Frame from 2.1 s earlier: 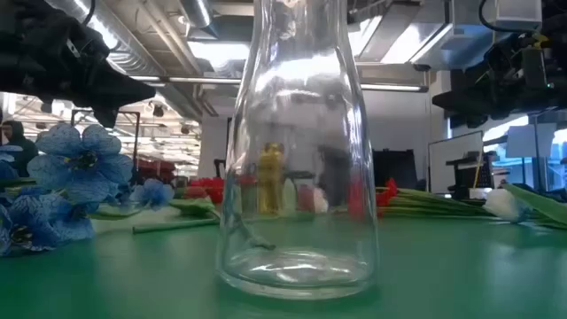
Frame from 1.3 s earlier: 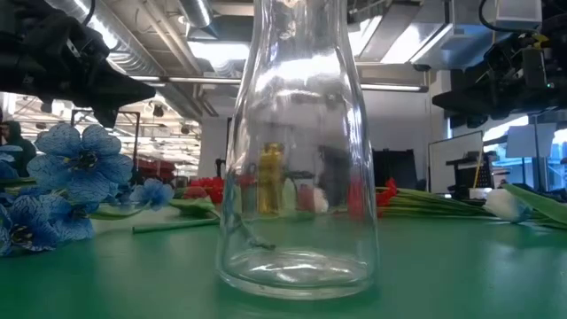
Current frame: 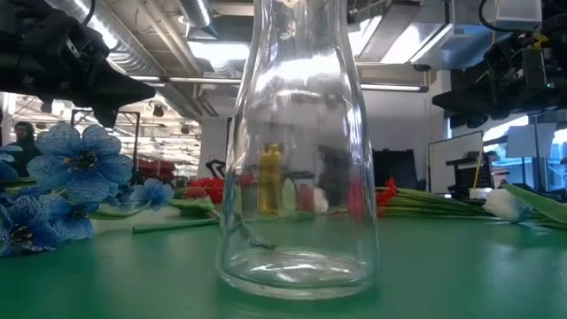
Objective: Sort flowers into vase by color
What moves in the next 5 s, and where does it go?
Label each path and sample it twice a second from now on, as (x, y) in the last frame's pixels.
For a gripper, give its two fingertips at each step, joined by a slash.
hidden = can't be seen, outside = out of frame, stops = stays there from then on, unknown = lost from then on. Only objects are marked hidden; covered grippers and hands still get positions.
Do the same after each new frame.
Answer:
robot's right gripper: (435, 104)/(435, 104) (435, 104)/(435, 104) (435, 104)/(435, 104) (435, 104)/(435, 104) (435, 104)/(435, 104) (435, 104)/(435, 104) (435, 104)/(435, 104) (435, 102)/(435, 103) (429, 57)/(429, 57) (397, 112)/(397, 112) (398, 180)/(399, 180)

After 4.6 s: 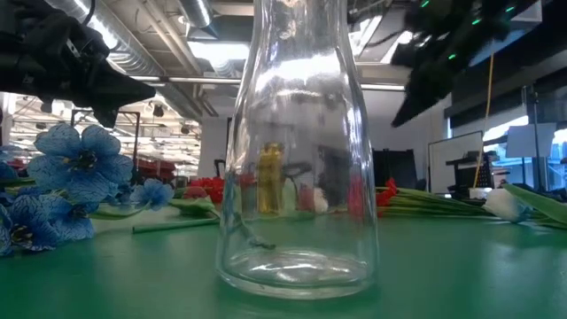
white tulip: (338, 204) (338, 204) (338, 204) (338, 202) (337, 193) (331, 160) (323, 110) (314, 60) (304, 50) (296, 72) (287, 94)
robot's right gripper: (392, 127)/(392, 128) (395, 181)/(397, 182) (379, 196)/(383, 196) (384, 207)/(387, 205) (382, 205)/(382, 205) (339, 120)/(339, 120) (321, 7)/(321, 7) (284, 19)/(284, 19) (276, 48)/(276, 48) (270, 58)/(270, 58) (262, 78)/(263, 82)

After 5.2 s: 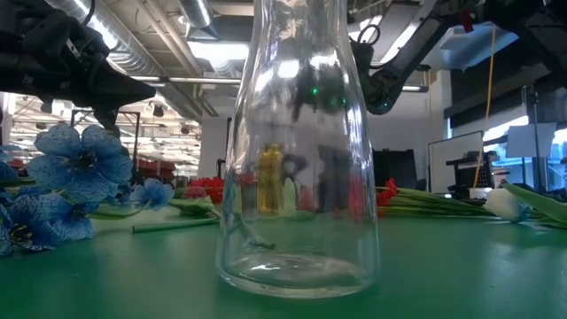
white tulip: (283, 99) (254, 117) stops
red flower bunch: (188, 191) (188, 191) (188, 191) (188, 191) (188, 191) (188, 191) (188, 191) (188, 191) (188, 191) (188, 191) (190, 178)
robot's left gripper: (153, 92)/(153, 92) (153, 92)/(153, 92) (153, 92)/(153, 92) (153, 92)/(153, 92) (153, 92)/(153, 92) (155, 60)/(155, 60) (172, 78)/(173, 74) (183, 139)/(192, 136) (170, 186)/(181, 187) (163, 203)/(172, 206) (167, 200)/(168, 200)
robot's right gripper: (262, 73)/(262, 84) (279, 54)/(276, 75) (351, 88)/(350, 102) (384, 87)/(378, 100) (419, 108)/(414, 123) (415, 102)/(410, 118) (405, 94)/(400, 109) stops

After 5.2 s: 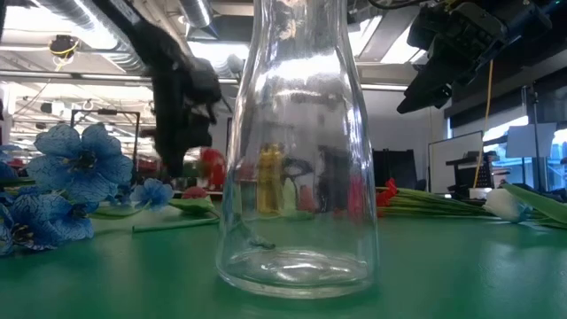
red flower bunch: (191, 169) (184, 91) hidden hidden hidden hidden hidden hidden hidden (296, 73) (290, 89)
robot's left gripper: (176, 175)/(176, 175) (184, 85)/(185, 85) outside outside outside outside outside outside outside outside (241, 5)/outside
robot's right gripper: (406, 94)/(400, 110) (405, 93)/(399, 108) (392, 77)/(387, 94) (392, 76)/(387, 93) (391, 74)/(385, 92) (391, 74)/(385, 92) (391, 74)/(385, 92) (391, 74)/(385, 92) (407, 99)/(401, 113) (413, 115)/(409, 126) (429, 132)/(424, 140)

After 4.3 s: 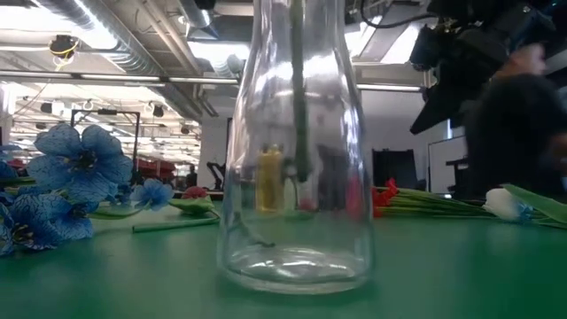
red flower bunch: (299, 66) (293, 82) (287, 98) (282, 111) stops
red flower bunch: (415, 202) (415, 202) (415, 202) (412, 190) (400, 130) (388, 70) (407, 26) hidden hidden hidden hidden
robot's left gripper: outside outside (241, 40)/(235, 9) (225, 113)/(221, 90) (228, 91)/(224, 64) (233, 70)/(228, 39) (237, 46)/(230, 12) (237, 46)/(230, 12) (236, 49)/(230, 15) (236, 53)/(229, 20) (236, 53)/(229, 21)
robot's right gripper: (419, 120)/(414, 130) (416, 117)/(411, 128) (434, 165)/(429, 167) (437, 211)/(433, 207) (423, 208)/(422, 207) (378, 121)/(378, 122) outside outside outside outside outside

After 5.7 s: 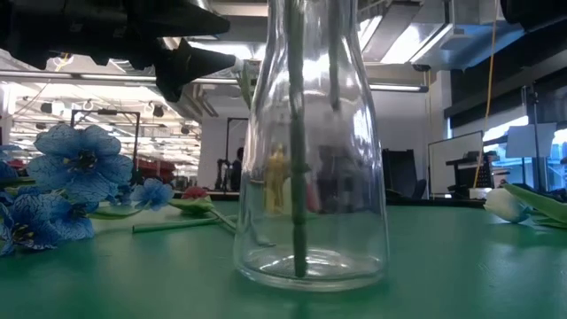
red flower bunch: (334, 43) (331, 100) (327, 102) stops
robot's left gripper: (235, 58)/(229, 27) (235, 59)/(229, 28) (223, 99)/(217, 70) (200, 170)/(203, 157) (184, 172)/(206, 158) (177, 190)/(203, 176) (184, 209)/(211, 198) (195, 206)/(211, 199) (223, 187)/(223, 187) (215, 187)/(215, 187) (185, 198)/(190, 196)
robot's right gripper: outside outside outside (395, 10)/(383, 36) (382, 47)/(378, 66) (385, 52)/(381, 70) (386, 52)/(381, 70) (386, 52)/(381, 70) (386, 52)/(380, 70) (386, 52)/(381, 70) (389, 59)/(383, 74)

